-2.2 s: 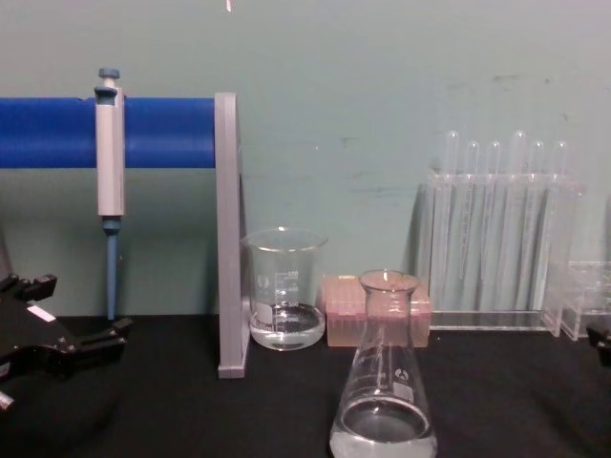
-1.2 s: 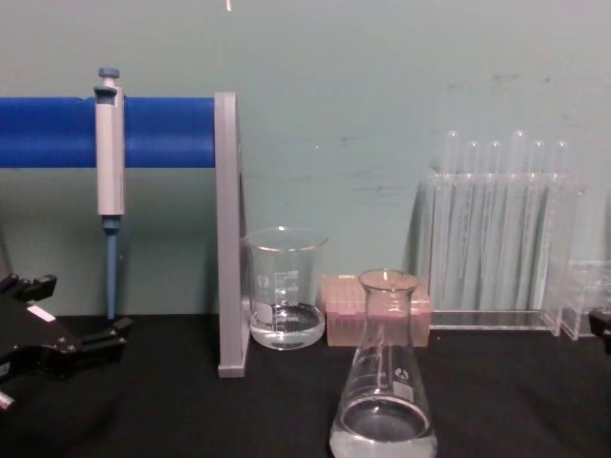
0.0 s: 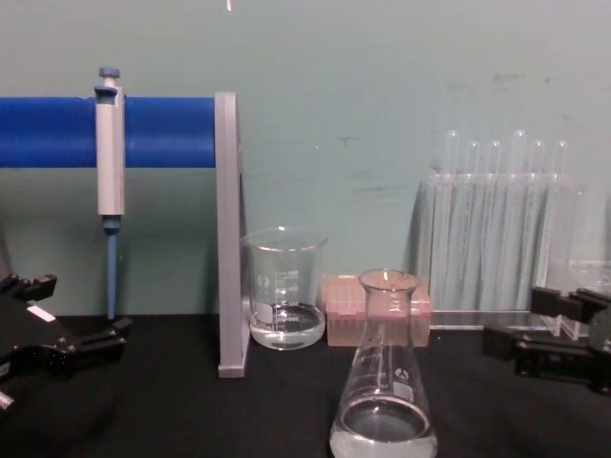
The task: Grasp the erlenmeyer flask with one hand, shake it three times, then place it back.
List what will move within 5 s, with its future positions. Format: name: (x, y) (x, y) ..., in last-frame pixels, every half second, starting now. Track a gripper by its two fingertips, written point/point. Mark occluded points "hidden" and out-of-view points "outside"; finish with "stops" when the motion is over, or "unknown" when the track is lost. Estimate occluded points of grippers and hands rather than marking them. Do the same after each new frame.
glass erlenmeyer flask: (385, 378) (385, 378) (385, 378) (385, 378) (385, 378) (385, 378) (385, 378) (385, 378) (385, 378) (385, 378) (388, 364)
robot's right gripper: (487, 334)/(534, 296) (440, 335)/(485, 296) (402, 330)/(447, 292) (374, 327)/(420, 290) (359, 324)/(406, 289) (351, 323)/(399, 288) (348, 321)/(396, 287) (348, 320)/(397, 287) (351, 318)/(393, 289) (361, 310)/(383, 295) (361, 310)/(383, 295)

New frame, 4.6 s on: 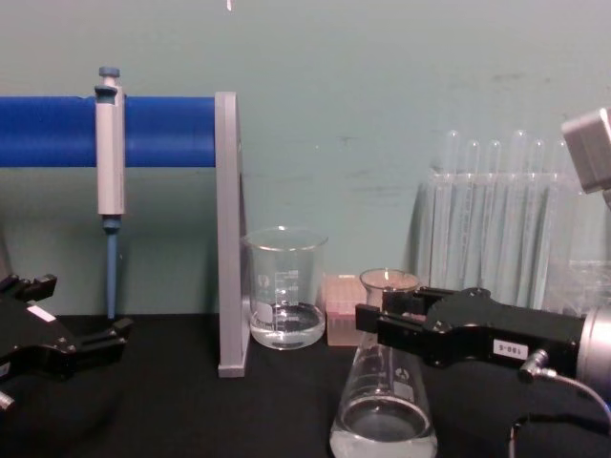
glass erlenmeyer flask: (385, 378) (389, 361) (393, 344) (407, 301) (442, 273) (449, 276) (446, 279) (415, 288) (378, 303) (362, 314) (414, 266)
robot's right gripper: (361, 310)/(383, 295) (361, 310)/(383, 295) (366, 286)/(389, 272) (394, 217)/(420, 208) (433, 188)/(463, 182) (444, 195)/(475, 188) (440, 190)/(471, 183) (403, 197)/(432, 186) (352, 213)/(377, 194) (344, 215)/(368, 195) (392, 178)/(421, 166)

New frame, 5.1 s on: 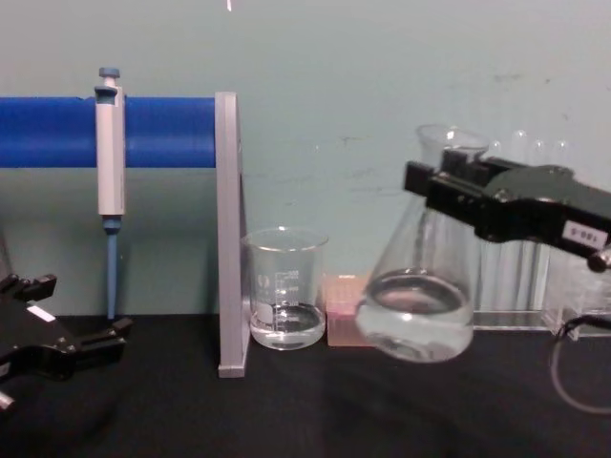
glass erlenmeyer flask: (425, 257) (512, 237) (541, 243) (481, 256) (421, 268) (400, 274) (431, 253) (508, 232) (568, 226) (523, 235) (470, 248)
robot's right gripper: (414, 170)/(445, 160) (510, 157)/(544, 150) (543, 164)/(578, 158) (485, 170)/(518, 162) (405, 180)/(432, 166) (375, 187)/(401, 170) (409, 167)/(438, 153) (499, 153)/(533, 144) (573, 150)/(609, 143) (535, 156)/(569, 149) (444, 166)/(475, 155)

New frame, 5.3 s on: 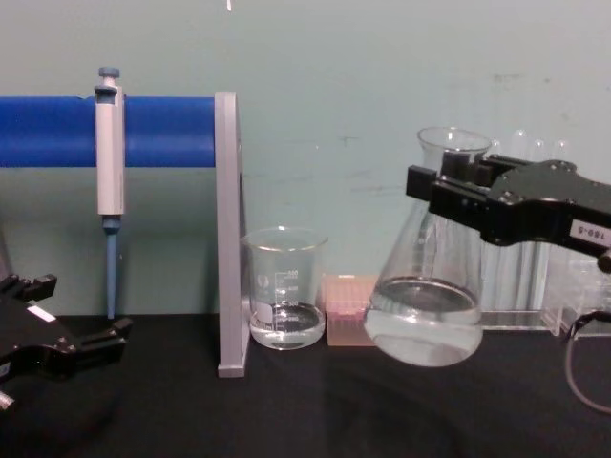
glass erlenmeyer flask: (432, 259) (427, 269) (423, 280) (419, 291) (413, 311) (408, 331) (394, 347) (381, 361) (375, 370) (372, 377) (371, 381)
robot's right gripper: (416, 174)/(445, 160) (406, 180)/(435, 166) (403, 183)/(432, 170) (400, 209)/(427, 196) (394, 237)/(419, 222) (386, 256)/(410, 240) (372, 271)/(395, 255) (355, 290)/(377, 272) (348, 301)/(370, 283) (345, 309)/(367, 291) (344, 316)/(365, 298)

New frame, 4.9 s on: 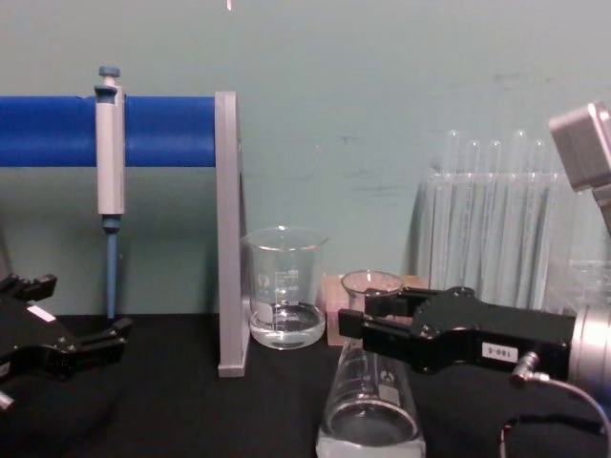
robot's right gripper: (344, 314)/(365, 297) (344, 318)/(366, 301) (345, 318)/(367, 301) (345, 318)/(367, 301) (341, 324)/(370, 302) (332, 332)/(380, 294) (332, 331)/(380, 293) (351, 335)/(398, 296) (420, 342)/(463, 301) (511, 296)/(569, 272) (518, 297)/(584, 276)

